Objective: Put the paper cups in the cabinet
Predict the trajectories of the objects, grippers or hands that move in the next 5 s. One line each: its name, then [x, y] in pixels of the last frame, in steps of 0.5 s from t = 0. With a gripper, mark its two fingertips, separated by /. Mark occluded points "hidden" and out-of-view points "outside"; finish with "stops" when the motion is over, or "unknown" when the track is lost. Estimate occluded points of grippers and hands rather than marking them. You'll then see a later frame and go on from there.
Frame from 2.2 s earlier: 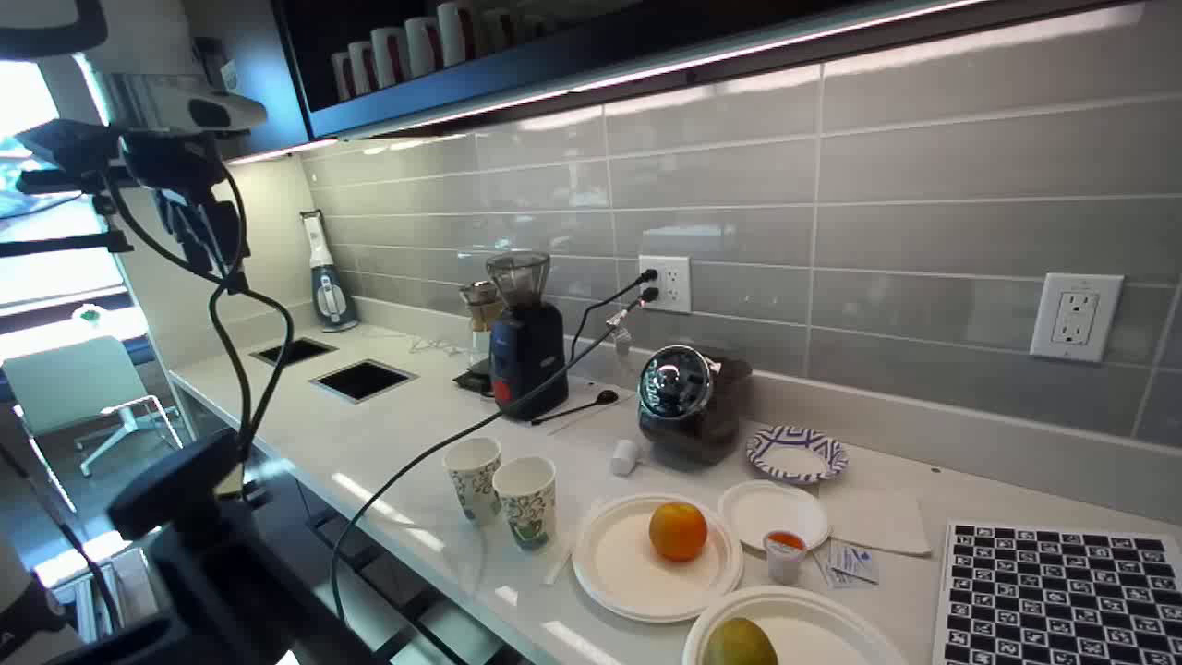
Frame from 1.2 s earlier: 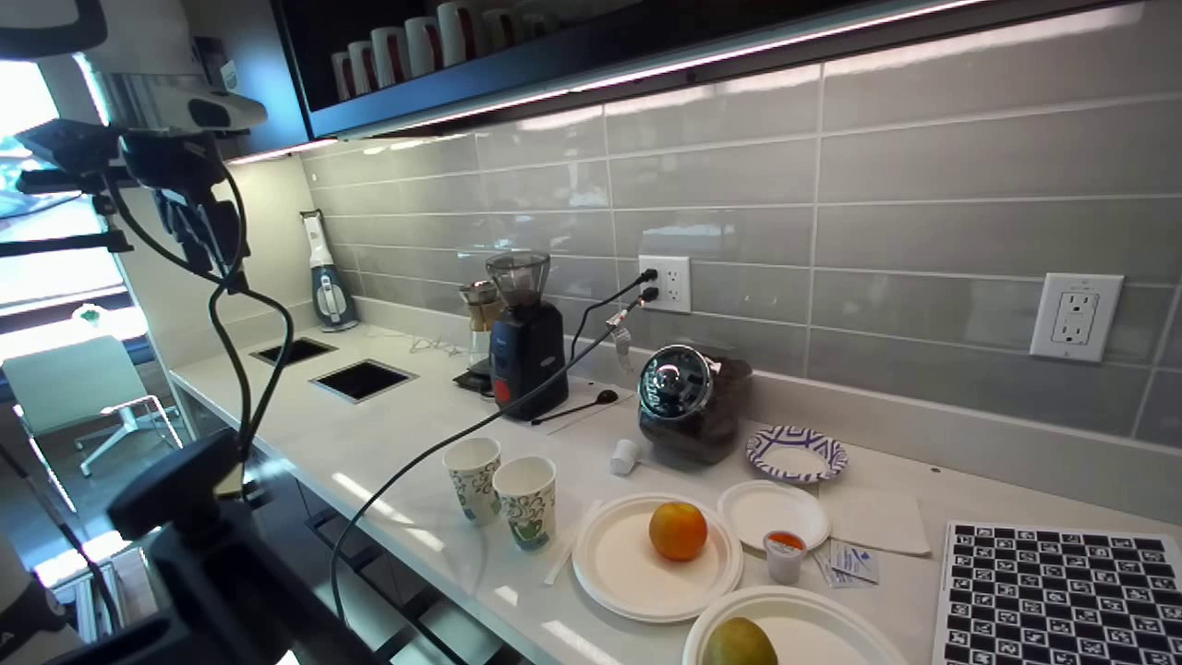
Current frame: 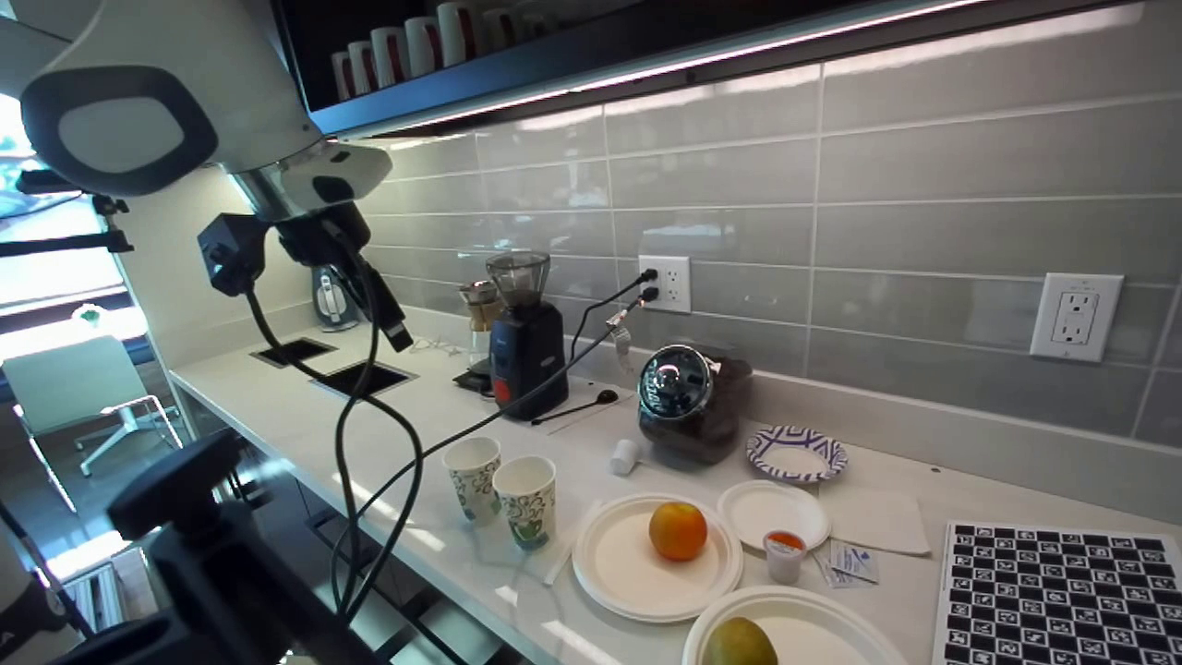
patterned paper cup: [475, 478] [475, 478] [475, 478] [475, 478] [475, 478] [475, 478] [475, 478] [475, 478] [482, 482] [489, 484] [483, 454]
patterned paper cup: [526, 501] [526, 501] [526, 501] [526, 501] [526, 501] [526, 501] [526, 501] [526, 501] [525, 497] [524, 492] [519, 457]
gripper: [405, 346]/[380, 319] [407, 358]/[383, 331] [445, 423]/[417, 403] [493, 451]/[455, 439] [501, 455]/[465, 438] [505, 451]/[469, 433] [509, 470]/[471, 451] [517, 471]/[481, 456] [516, 476]/[500, 469] [514, 470]/[511, 469] [506, 441]/[503, 441]

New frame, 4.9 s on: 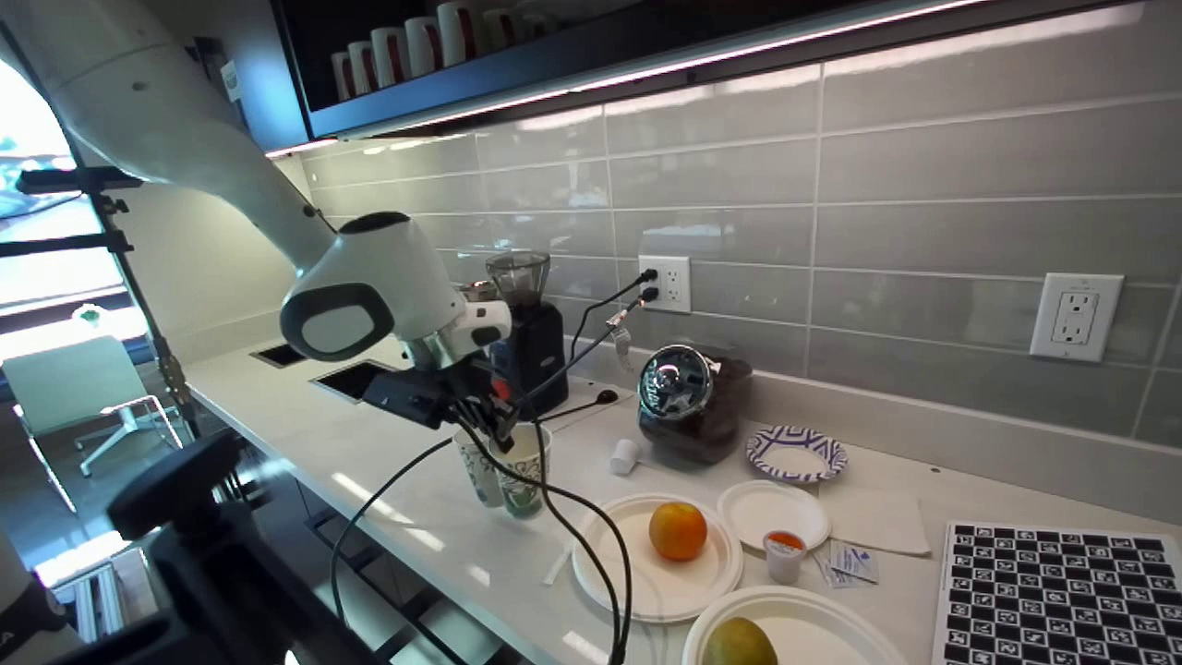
patterned paper cup: [484, 464] [480, 389] [480, 368] [480, 341] [475, 192] [465, 96] [447, 60] [445, 23] [449, 4] [470, 4] [478, 7]
patterned paper cup: [519, 469] [517, 381] [518, 357] [518, 327] [509, 163] [495, 60] [475, 27] [473, 3] hidden hidden hidden
gripper: [508, 448]/[506, 447] [501, 368]/[498, 368] [489, 346]/[486, 347] [498, 308]/[496, 309] [489, 140]/[487, 142] [466, 27]/[464, 31] outside/[439, 3] outside outside outside outside

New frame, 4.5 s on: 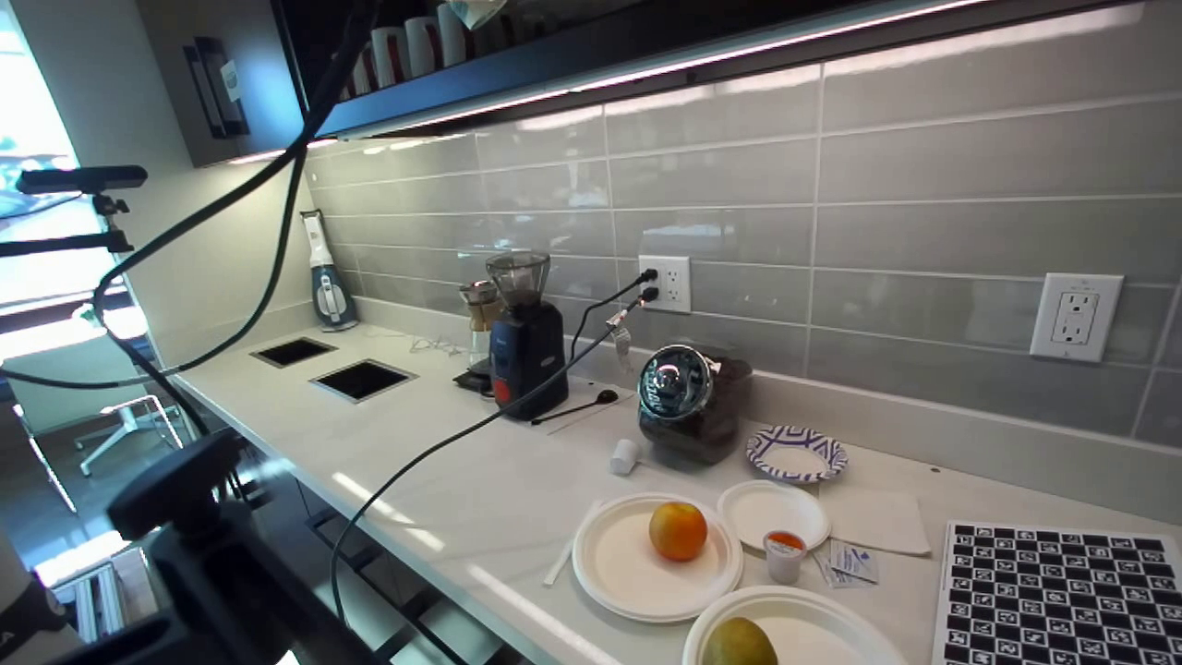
patterned paper cup: [471, 4] [479, 8] [486, 11] [492, 15] [496, 17] stops

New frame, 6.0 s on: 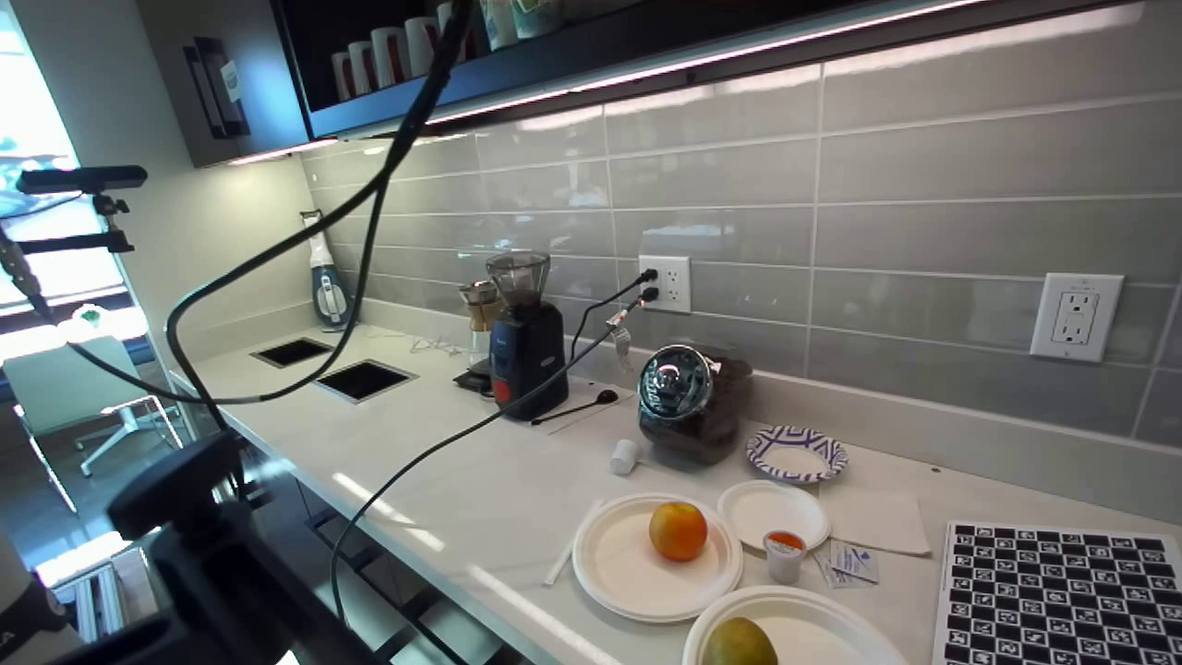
patterned paper cup: [536, 7] [536, 7] [536, 7] [540, 6] [551, 2] [559, 3] [566, 3] stops

